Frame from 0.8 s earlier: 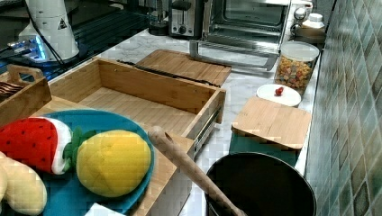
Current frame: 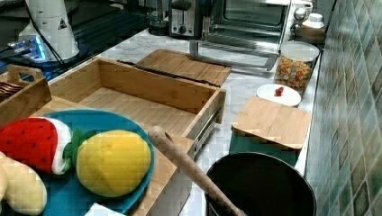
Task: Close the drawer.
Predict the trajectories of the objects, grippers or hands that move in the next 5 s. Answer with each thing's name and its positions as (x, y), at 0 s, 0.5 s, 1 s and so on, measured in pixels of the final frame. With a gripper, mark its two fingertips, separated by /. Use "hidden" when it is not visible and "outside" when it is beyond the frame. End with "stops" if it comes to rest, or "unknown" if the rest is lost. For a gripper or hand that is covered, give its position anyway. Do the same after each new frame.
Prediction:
wooden drawer with black handle: (141, 104) (141, 104) (141, 104) (141, 104) (141, 104) (137, 107) (131, 111) (125, 116) (112, 130) (97, 146) (88, 155)
black robot gripper: (205, 16)/(208, 17) (194, 32)/(198, 33) (186, 46)/(190, 47) (181, 56)/(185, 57) (176, 67)/(180, 67) (172, 74)/(175, 75) (167, 80)/(171, 80) (163, 85)/(167, 86) (149, 97)/(154, 98) (133, 111)/(138, 112) (124, 119)/(128, 121)

